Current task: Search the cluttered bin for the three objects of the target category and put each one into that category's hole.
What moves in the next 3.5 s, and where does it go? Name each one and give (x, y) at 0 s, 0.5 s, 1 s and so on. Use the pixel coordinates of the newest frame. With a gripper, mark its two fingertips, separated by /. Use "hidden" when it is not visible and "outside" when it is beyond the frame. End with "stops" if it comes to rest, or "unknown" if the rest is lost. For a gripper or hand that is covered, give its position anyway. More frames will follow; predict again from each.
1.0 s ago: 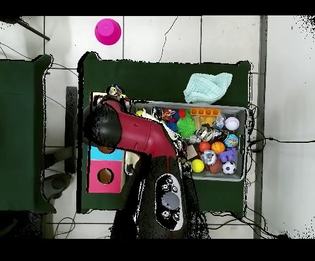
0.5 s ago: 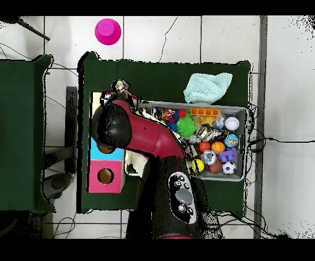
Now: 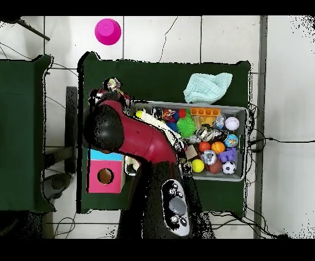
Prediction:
crumpled multicolored paper ball: (113, 85) (87, 83) (89, 82) (104, 86) (108, 88) (102, 90) (103, 92) (109, 92)
gripper: (118, 90)/(118, 90) (91, 88)/(91, 88) (89, 87)/(89, 87) (105, 89)/(105, 89) (110, 92)/(110, 92) (104, 94)/(104, 94) (106, 96)/(106, 96) (110, 95)/(110, 95)

